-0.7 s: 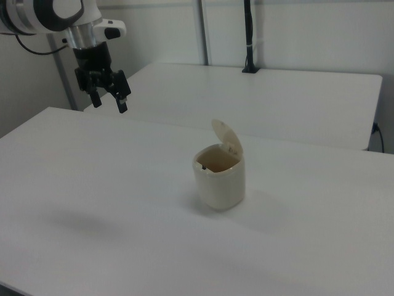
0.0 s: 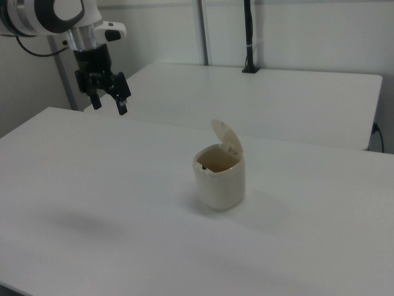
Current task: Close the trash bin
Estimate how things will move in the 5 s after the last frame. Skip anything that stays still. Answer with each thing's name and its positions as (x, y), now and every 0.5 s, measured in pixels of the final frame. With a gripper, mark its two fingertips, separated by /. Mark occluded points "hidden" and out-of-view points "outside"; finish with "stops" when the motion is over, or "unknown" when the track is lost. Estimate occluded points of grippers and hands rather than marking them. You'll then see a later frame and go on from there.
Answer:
cream trash bin lid: (227, 138) (227, 138) (227, 138) (227, 138) (227, 138) (227, 138) (227, 138) (227, 138) (223, 146) (219, 154) (218, 158)
gripper: (123, 114)/(100, 109) (120, 116)/(105, 114) (113, 117)/(112, 117) (123, 117)/(122, 117) (178, 108)/(178, 108) (218, 95)/(218, 95) (233, 107)/(232, 107) (228, 122)/(228, 121) (219, 138)/(219, 138) (210, 156)/(210, 156) (211, 163)/(211, 163)

